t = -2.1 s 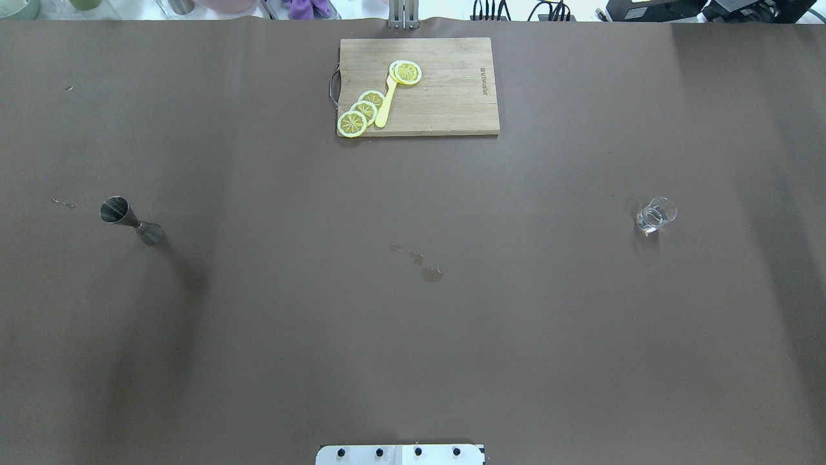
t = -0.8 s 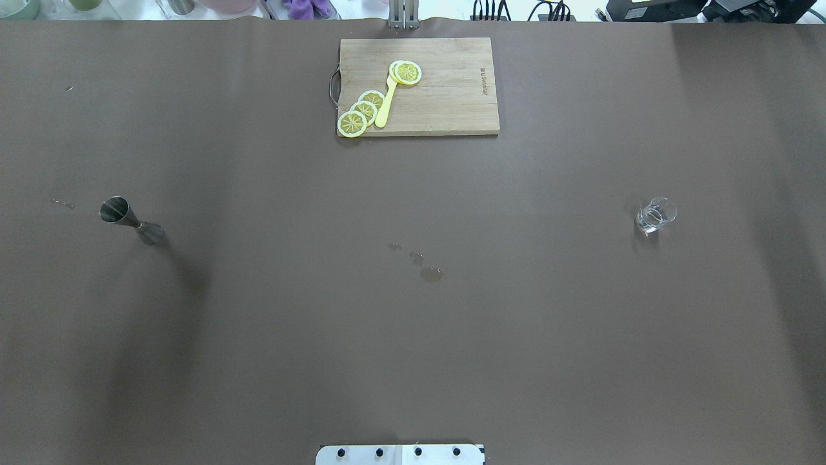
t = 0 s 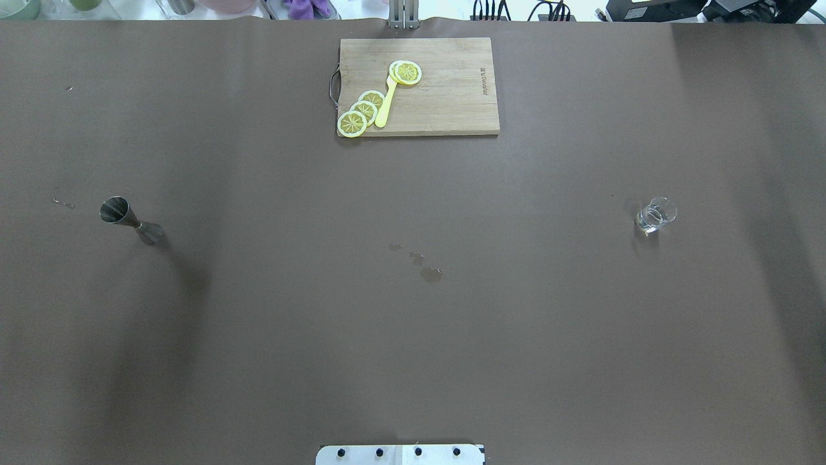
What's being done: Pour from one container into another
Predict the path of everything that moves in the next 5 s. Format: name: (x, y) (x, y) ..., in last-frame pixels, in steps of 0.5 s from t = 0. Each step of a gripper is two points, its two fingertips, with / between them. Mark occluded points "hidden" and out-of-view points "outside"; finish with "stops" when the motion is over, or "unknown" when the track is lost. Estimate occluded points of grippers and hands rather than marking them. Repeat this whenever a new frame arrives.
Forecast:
robot's left gripper: outside outside outside outside outside outside/(47, 130) (88, 188)/(151, 168) (121, 236)/(183, 213) (126, 294)/(188, 270) (105, 293)/(167, 273) (104, 261)/(166, 247)
robot's right gripper: outside outside outside (816, 181)/outside (796, 182)/outside (794, 191)/(816, 157) (789, 203)/(805, 169) (782, 203)/(796, 170) (772, 197)/(787, 165) (750, 187)/(765, 156) (733, 188)/(748, 154)

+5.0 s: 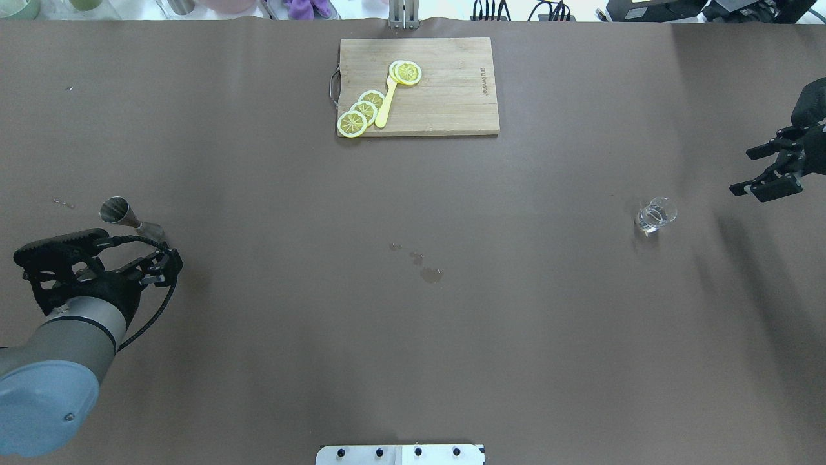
robot's left gripper: (104, 261)/(165, 247) (132, 273)/(188, 259) (143, 295)/(196, 279) (117, 298)/(171, 282) (110, 285)/(163, 270) (112, 277)/(165, 265) (98, 262)/(152, 252) (98, 254)/(151, 243) (106, 241)/(157, 228) (113, 235)/(161, 221) (111, 236)/(159, 222)
robot's right gripper: (733, 188)/(749, 154) (700, 196)/(716, 159) (704, 232)/(718, 193) (710, 233)/(728, 195) (697, 228)/(717, 194) (699, 234)/(717, 199) (704, 240)/(720, 204) (698, 246)/(711, 206) (684, 243)/(694, 202) (679, 239)/(688, 199) (676, 242)/(683, 201)

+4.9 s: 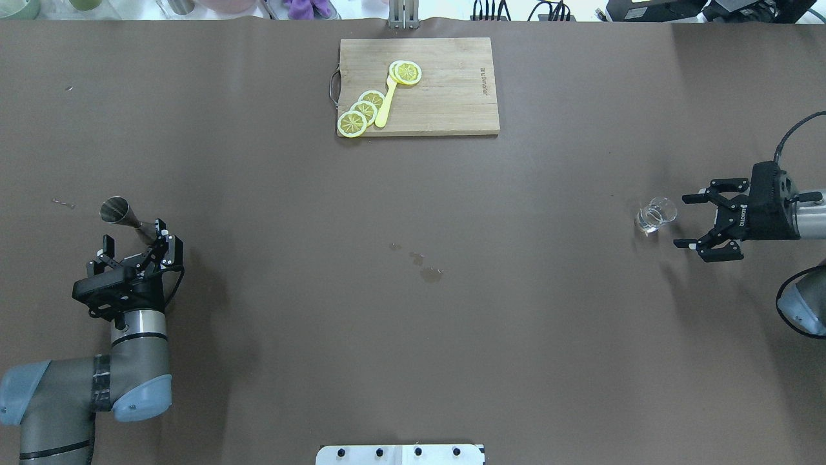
steel jigger: (132, 221) (132, 221) (132, 221) (132, 221) (132, 221) (132, 221) (132, 220) (133, 218) (144, 206) (176, 190) (212, 183)
robot's left gripper: (112, 236)/(161, 221) (109, 234)/(158, 220) (110, 229)/(155, 216) (110, 223)/(148, 212) (111, 221)/(146, 211) (116, 220)/(149, 210) (130, 215)/(144, 212) (133, 214)/(144, 212) (142, 203)/(154, 200) (178, 187)/(190, 186) (213, 186)/(225, 186)
robot's right gripper: (676, 240)/(684, 199) (680, 244)/(686, 202) (683, 244)/(689, 202) (675, 237)/(681, 197) (665, 228)/(672, 188) (661, 225)/(668, 186) (656, 227)/(663, 187) (653, 228)/(660, 189) (649, 227)/(655, 189) (645, 227)/(651, 191) (644, 226)/(650, 194)

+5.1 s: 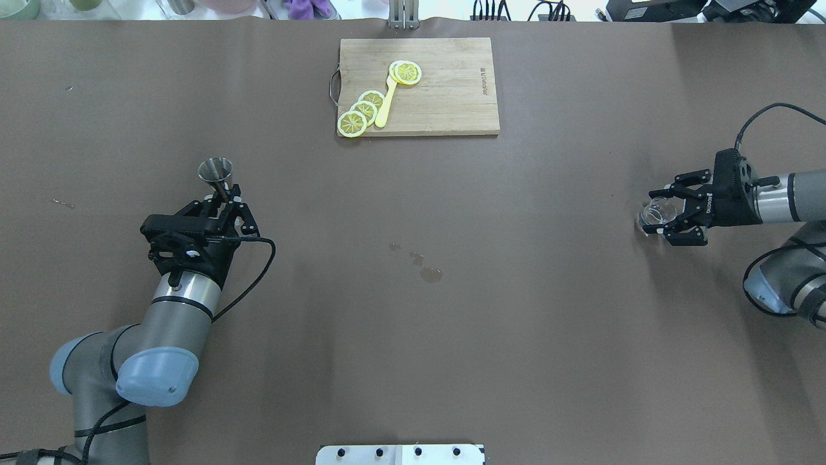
steel jigger: (222, 183) (291, 180) (348, 180) (373, 187) (384, 201) (392, 208) (392, 198) (392, 201) (407, 227) (422, 253) (423, 257)
small clear glass cup: (656, 216) (656, 216) (656, 216) (656, 216) (656, 216) (654, 216) (653, 215) (646, 207) (614, 180) (581, 154) (556, 143)
robot's left gripper: (226, 186)/(238, 187) (292, 181)/(303, 186) (350, 180)/(360, 187) (371, 184)/(379, 193) (380, 205)/(387, 214) (389, 212)/(395, 222) (389, 202)/(396, 212) (389, 204)/(395, 214) (404, 220)/(410, 230) (427, 256)/(433, 266) (426, 262)/(431, 273)
robot's right gripper: (644, 226)/(650, 195) (645, 228)/(651, 196) (645, 229)/(651, 199) (644, 229)/(649, 201) (642, 229)/(646, 205) (641, 228)/(645, 207) (640, 226)/(643, 206) (632, 219)/(635, 198) (606, 196)/(610, 175) (567, 169)/(572, 148) (536, 156)/(543, 134)

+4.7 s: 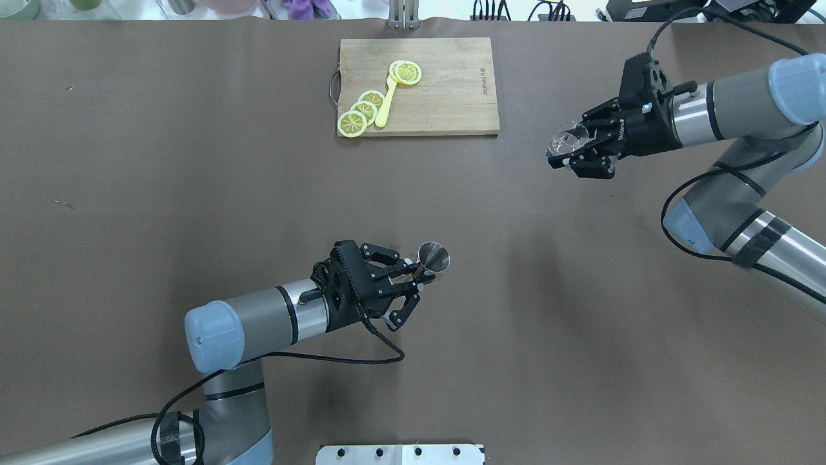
steel jigger: (429, 264) (419, 252) (414, 245) (415, 242) (414, 238) stops
small clear glass cup: (568, 142) (546, 144) (532, 152) (519, 169) (507, 189) (499, 207) (493, 217) (485, 225) (469, 225) (455, 220) (443, 214)
robot's left gripper: (429, 265)/(435, 276) (422, 255)/(428, 265) (417, 245)/(422, 255) (417, 244)/(423, 255) (416, 238)/(422, 248) stops
robot's right gripper: (551, 161)/(556, 139) (528, 159)/(534, 136) (515, 176)/(520, 150) (509, 190)/(514, 162) (494, 215)/(499, 184) (490, 232)/(494, 201) (492, 240)/(495, 208) (487, 248)/(487, 216) (474, 249)/(474, 217) (463, 242)/(464, 211) (456, 238)/(458, 206)

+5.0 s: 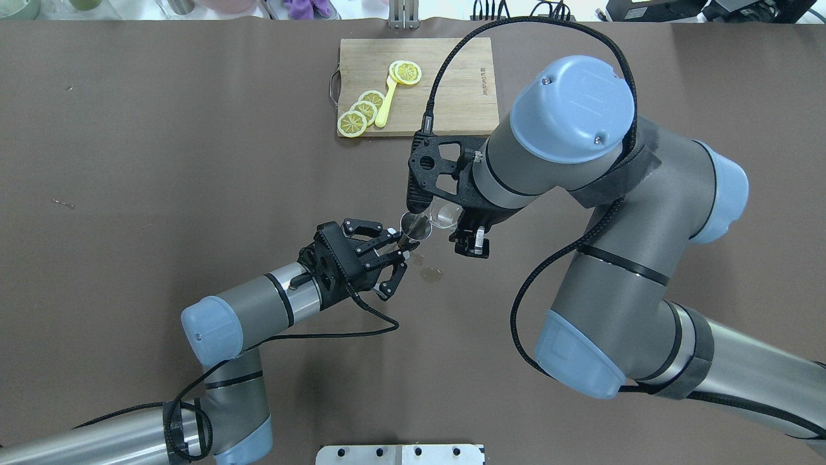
small clear glass cup: (443, 214) (439, 210) (439, 205) (432, 220) (430, 229) (429, 231) (428, 231) (423, 230) stops

